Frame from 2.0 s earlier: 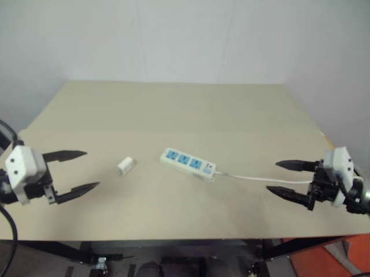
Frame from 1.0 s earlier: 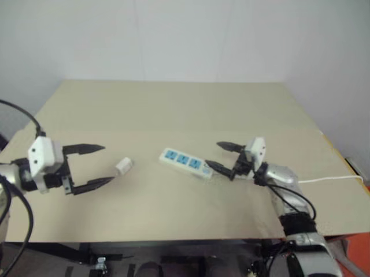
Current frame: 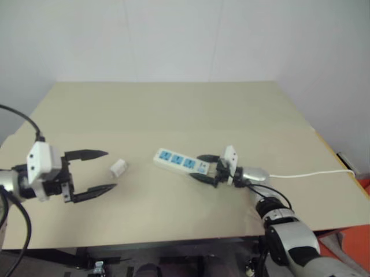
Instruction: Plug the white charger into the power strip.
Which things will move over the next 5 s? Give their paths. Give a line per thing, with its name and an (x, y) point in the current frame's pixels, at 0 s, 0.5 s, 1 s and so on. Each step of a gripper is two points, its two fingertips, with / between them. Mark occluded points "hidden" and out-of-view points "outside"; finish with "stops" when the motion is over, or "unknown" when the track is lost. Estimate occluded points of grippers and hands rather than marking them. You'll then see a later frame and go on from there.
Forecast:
white power strip with blue sockets: (181, 163) (182, 164) (182, 165) (182, 165) (179, 168) (176, 169) (172, 178) (167, 186) (165, 194) (167, 194) (168, 194)
left gripper: (109, 154)/(117, 184) (108, 155)/(116, 186) (108, 154)/(116, 185) (108, 154)/(116, 184) (108, 154)/(116, 185) (108, 155)/(117, 186) (110, 140)/(121, 167) (113, 124)/(126, 148) (114, 124)/(137, 140) (112, 146)/(135, 159) (113, 156)/(136, 167)
right gripper: (197, 157)/(189, 174) (198, 157)/(190, 174) (197, 158)/(190, 176) (197, 160)/(190, 178) (195, 163)/(188, 181) (193, 164)/(185, 182) (188, 170)/(183, 190) (184, 176)/(181, 197) (181, 182)/(180, 205) (183, 182)/(182, 205) (185, 183)/(184, 206)

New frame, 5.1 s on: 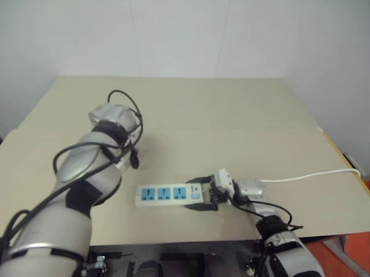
white charger: (122, 166) (122, 166) (122, 166) (145, 134) (164, 130) (169, 169) (177, 182) (180, 187) (180, 189) stops
left gripper: (113, 158)/(136, 169) (116, 159)/(136, 168) (118, 160)/(131, 167) (145, 126)/(154, 131) (169, 120)/(172, 127) (176, 161)/(176, 171) (184, 175)/(184, 185) (188, 180)/(187, 190) (188, 182)/(187, 192) stops

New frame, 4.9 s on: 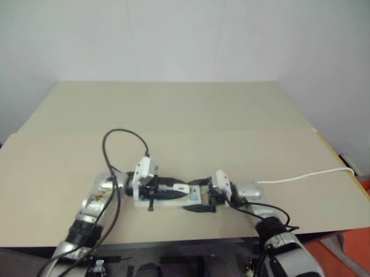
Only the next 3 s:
left gripper: (188, 185)/(188, 194) (186, 186)/(186, 196) (183, 187)/(183, 197) (176, 180)/(177, 206) (151, 148)/(148, 177) (145, 155)/(143, 182) (142, 160)/(140, 187)
right gripper: (184, 184)/(182, 207) (183, 184)/(182, 207) (183, 185)/(181, 208) (184, 185)/(182, 208) (185, 185)/(184, 210) (219, 182)/(217, 207) (246, 177)/(245, 203)

